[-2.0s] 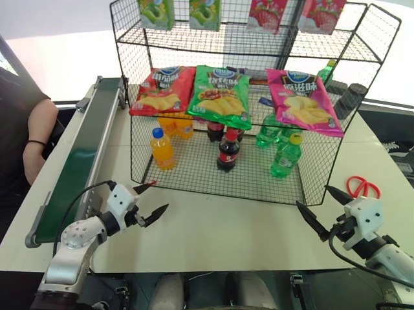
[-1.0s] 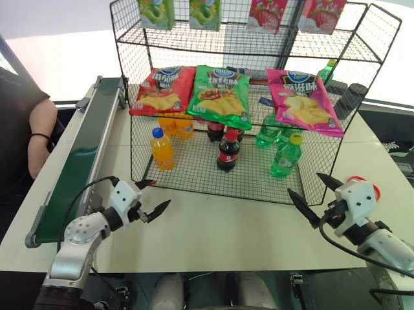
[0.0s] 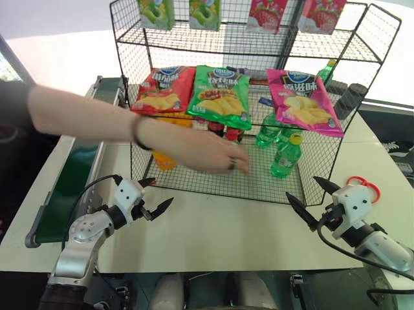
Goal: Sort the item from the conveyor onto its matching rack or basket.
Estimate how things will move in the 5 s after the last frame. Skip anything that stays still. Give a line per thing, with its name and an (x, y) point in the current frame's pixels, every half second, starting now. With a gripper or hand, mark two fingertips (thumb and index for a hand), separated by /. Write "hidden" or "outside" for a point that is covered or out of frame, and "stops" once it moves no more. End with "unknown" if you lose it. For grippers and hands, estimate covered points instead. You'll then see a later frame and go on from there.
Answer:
green soda bottle with yellow cap: (286, 157) (280, 159) (237, 158) (136, 110) (70, 48) (97, 69) (91, 79) (87, 87) (81, 99) (75, 112) (67, 127)
left gripper: (156, 178)/(173, 198) (158, 177)/(176, 196) (157, 177)/(175, 196) (158, 175)/(176, 194) (157, 173)/(176, 192) (137, 168)/(159, 184) (72, 157)/(101, 158) (51, 174)/(82, 169) (41, 179)/(73, 171) stops
right gripper: (286, 192)/(313, 176) (287, 193)/(314, 177) (291, 197)/(316, 182) (291, 198)/(317, 183) (289, 195)/(316, 180) (280, 189)/(306, 173) (259, 190)/(281, 171) (203, 208)/(219, 178) (202, 210)/(217, 180) (199, 218)/(213, 185) (198, 216)/(212, 181)
human hand: (237, 170)/(250, 169) (288, 156)/(308, 145) (224, 155)/(241, 143) (102, 97)/(115, 78) (47, 29)/(60, 21) (84, 52)/(93, 48) outside outside outside (45, 169)/(39, 181) (44, 168)/(37, 180)

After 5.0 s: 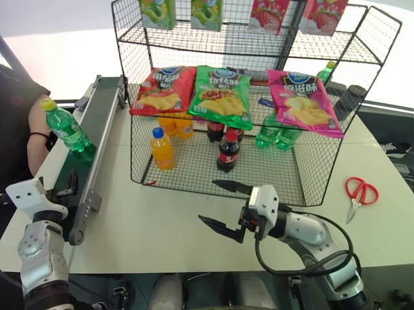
green soda bottle with yellow cap: (67, 127) (57, 144) (47, 161) (47, 165) (92, 150) (179, 167) (215, 174) (226, 173) (267, 165) (283, 156) (282, 154)
left gripper: (41, 176)/(74, 169) (41, 176)/(74, 169) (44, 176)/(76, 167) (45, 173)/(71, 166) (90, 158)/(116, 160) (173, 168)/(190, 185) (210, 170)/(219, 198) (211, 170)/(222, 202) (205, 170)/(218, 197) (204, 171)/(218, 196) (198, 169)/(213, 194)
right gripper: (198, 216)/(212, 181) (197, 214)/(211, 180) (197, 214)/(210, 180) (197, 213)/(210, 180) (198, 205)/(211, 172) (202, 193)/(216, 163) (204, 190)/(217, 164) (214, 183)/(228, 164) (255, 168)/(275, 160) (271, 156)/(294, 154) (270, 166)/(298, 161)

